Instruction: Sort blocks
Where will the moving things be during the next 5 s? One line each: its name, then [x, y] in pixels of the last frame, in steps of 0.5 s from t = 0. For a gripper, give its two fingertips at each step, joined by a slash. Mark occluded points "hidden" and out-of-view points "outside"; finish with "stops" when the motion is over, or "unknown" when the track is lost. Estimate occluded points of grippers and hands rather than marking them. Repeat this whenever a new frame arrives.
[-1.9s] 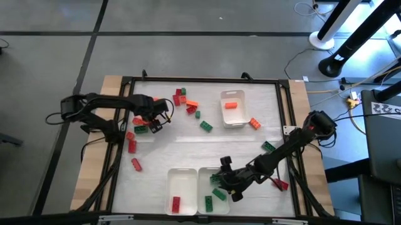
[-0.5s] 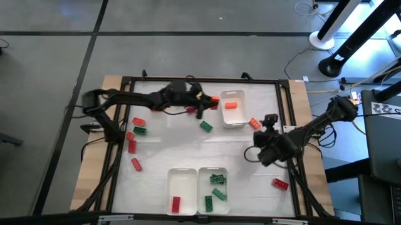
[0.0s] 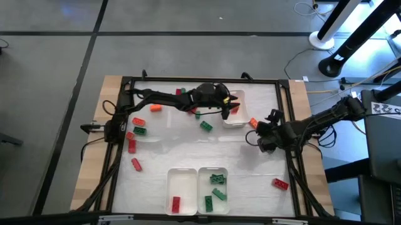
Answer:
red-orange brick: [235, 107] [231, 118] stops
orange brick: [254, 123] hidden hidden [254, 123] hidden hidden hidden [242, 104] [235, 105] stops
robot's left gripper: [238, 99]/[240, 104] [237, 98]/[240, 105] [236, 104]/[238, 111] [235, 104]/[238, 111] [233, 104]/[235, 111] [207, 108]/[208, 116] [175, 116]/[177, 124] [142, 130]/[146, 137] [131, 137]/[136, 144] [128, 144]/[134, 151] [135, 154]/[140, 161]
robot's right gripper: [262, 128]/[265, 119] [256, 128]/[260, 119] [254, 126]/[258, 119] [254, 127]/[258, 120] [254, 128]/[257, 123] [261, 132]/[263, 128] [265, 126]/[267, 121] [245, 109]/[247, 104] [238, 110]/[239, 104] stops

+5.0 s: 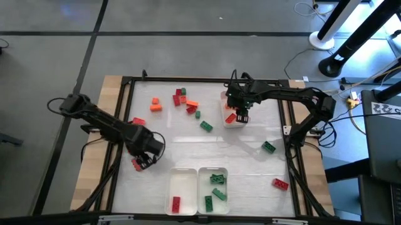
red brick: [136, 164] hidden hidden hidden hidden [155, 171] [170, 177] [186, 183] [190, 183] stops
robot's left gripper: [135, 154]/[140, 161] [135, 162]/[138, 169] [139, 164]/[136, 173] [138, 161]/[133, 170] [138, 160]/[135, 166] [147, 168]/[146, 171] [173, 176]/[171, 180] [185, 182]/[184, 187] [188, 175]/[187, 182] stops
robot's right gripper: [239, 112]/[240, 106] [239, 113]/[240, 104] [239, 113]/[240, 104] [239, 113]/[240, 104] [243, 112]/[244, 103] [244, 130]/[242, 119] [252, 155]/[248, 144] [261, 165]/[260, 153] [275, 179]/[276, 168] [280, 189]/[282, 179] [278, 187]/[280, 177]

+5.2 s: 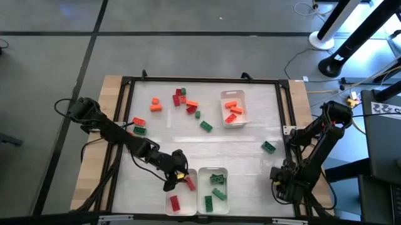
red brick: hidden [275, 181] [249, 178] [222, 172] [198, 183] [185, 187] [183, 184] [177, 191] stops
robot's left gripper: [189, 175]/[187, 181] [182, 164]/[181, 170] [158, 145]/[160, 151] [154, 137]/[158, 142] [156, 130]/[159, 135] [155, 120]/[160, 124] [155, 112]/[160, 116] [161, 102]/[163, 108] [157, 103]/[159, 108] [156, 107]/[157, 111] [158, 112]/[160, 114]
robot's right gripper: [277, 187]/[279, 178] [270, 183]/[272, 178] [245, 181]/[246, 175] [219, 177]/[218, 170] [196, 196]/[192, 189] [181, 192]/[177, 186] [180, 190]/[176, 183] [182, 191]/[176, 181] [193, 185]/[186, 176] [212, 159]/[207, 149] [238, 135]/[236, 125]

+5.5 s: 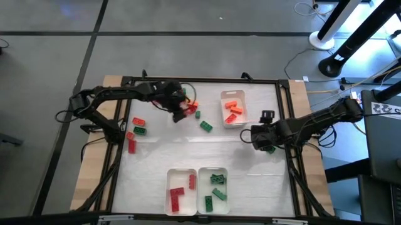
orange brick: [184, 105] [206, 104] [228, 103] [236, 103] [239, 116] stops
green brick: [268, 147] hidden hidden hidden hidden hidden hidden [231, 151] [220, 171] [219, 174] [218, 174]
robot's left gripper: [186, 114]/[186, 116] [218, 106]/[218, 109] [238, 103]/[238, 107] [237, 100]/[239, 104] [237, 102]/[240, 108] [241, 112]/[242, 119] [229, 116]/[228, 125] [188, 117]/[189, 125] [149, 117]/[154, 124] [151, 110]/[157, 116] [151, 97]/[158, 101]
robot's right gripper: [258, 132]/[259, 123] [259, 137]/[260, 127] [262, 146]/[262, 136] [268, 146]/[270, 137] [267, 151]/[270, 142] [267, 152]/[269, 146] [259, 151]/[261, 146] [229, 157]/[228, 150] [219, 177]/[216, 171] [219, 180]/[215, 174] [219, 180]/[215, 174]

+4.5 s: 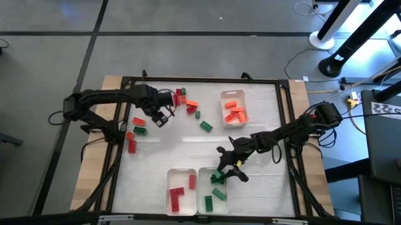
small orange brick: hidden hidden hidden hidden hidden hidden [228, 99] [228, 108] [226, 111] hidden hidden
robot's left gripper: [151, 110]/[157, 116] [151, 97]/[158, 101] [151, 99]/[158, 101] [153, 100]/[160, 103] [160, 100]/[164, 101] [194, 99]/[196, 101] [228, 98]/[230, 102] [232, 99]/[234, 104] [219, 99]/[222, 106] [188, 102]/[191, 109] [168, 104]/[171, 111]
robot's right gripper: [219, 180]/[215, 174] [219, 180]/[215, 174] [218, 179]/[213, 170] [220, 181]/[213, 172] [227, 168]/[222, 157] [238, 135]/[239, 124] [238, 134]/[239, 123] [238, 134]/[239, 123] [227, 134]/[229, 123] [209, 130]/[211, 121] [204, 130]/[205, 120]

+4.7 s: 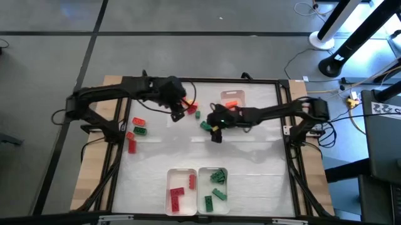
green brick: [206, 126] [206, 126] [206, 126] [205, 127] [206, 141] [208, 164] [209, 173] [210, 182] [211, 187] stops
robot's left gripper: [181, 102]/[184, 109] [161, 108]/[165, 114] [152, 117]/[155, 123] [150, 121]/[153, 127] [144, 124]/[147, 131] [142, 129]/[142, 135] [142, 129]/[143, 136] [141, 128]/[145, 133] [143, 128]/[145, 134] [137, 130]/[139, 136] [140, 133]/[141, 137]
robot's right gripper: [206, 129]/[207, 120] [204, 128]/[206, 119] [206, 131]/[208, 123] [206, 128]/[207, 124] [203, 144]/[202, 139] [212, 174]/[209, 168] [217, 185]/[213, 179] stops

